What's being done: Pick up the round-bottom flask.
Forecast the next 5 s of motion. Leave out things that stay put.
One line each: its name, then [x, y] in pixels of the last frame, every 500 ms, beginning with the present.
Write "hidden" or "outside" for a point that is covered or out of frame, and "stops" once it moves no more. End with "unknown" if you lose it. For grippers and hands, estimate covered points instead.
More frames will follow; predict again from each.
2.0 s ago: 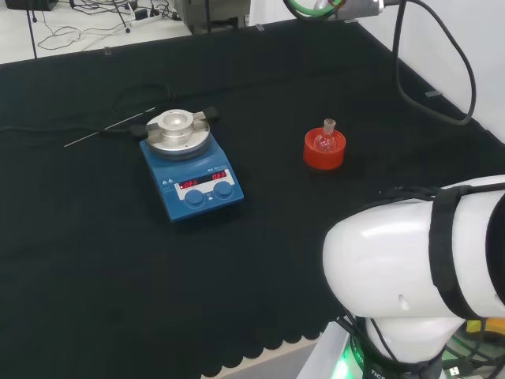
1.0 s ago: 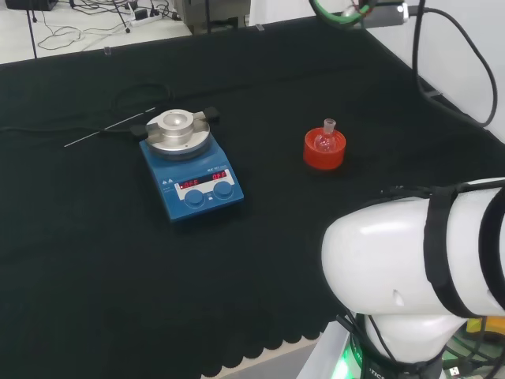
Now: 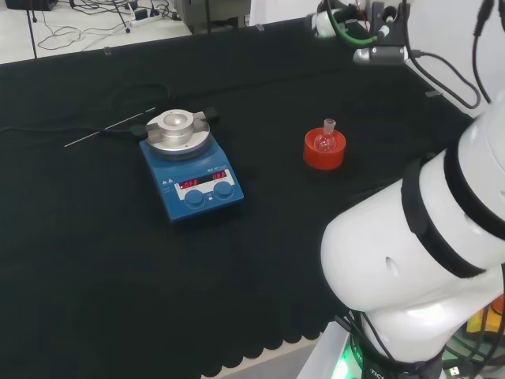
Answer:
robot's hand: [320, 16] [319, 57] [335, 60] [328, 93] [325, 107] [328, 115] [334, 122] [331, 123] [330, 127] [328, 129] [323, 127]

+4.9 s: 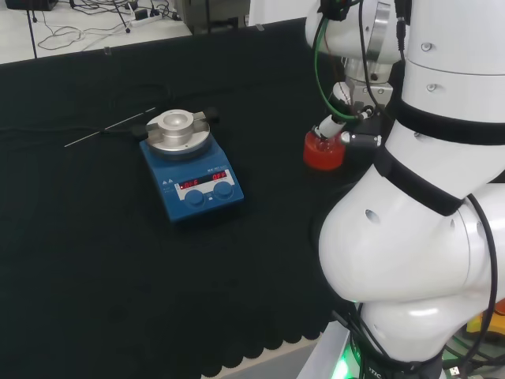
robot's hand: [325, 126] [324, 128] [326, 124] [340, 120] [344, 121] [340, 121] [335, 124] [328, 128] [332, 130] stops

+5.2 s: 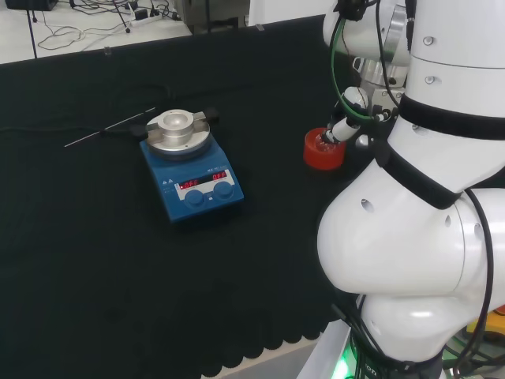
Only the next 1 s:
round-bottom glass flask: [327, 138] [331, 132] [330, 111]
robot's hand: [333, 132] [338, 125] [336, 102]

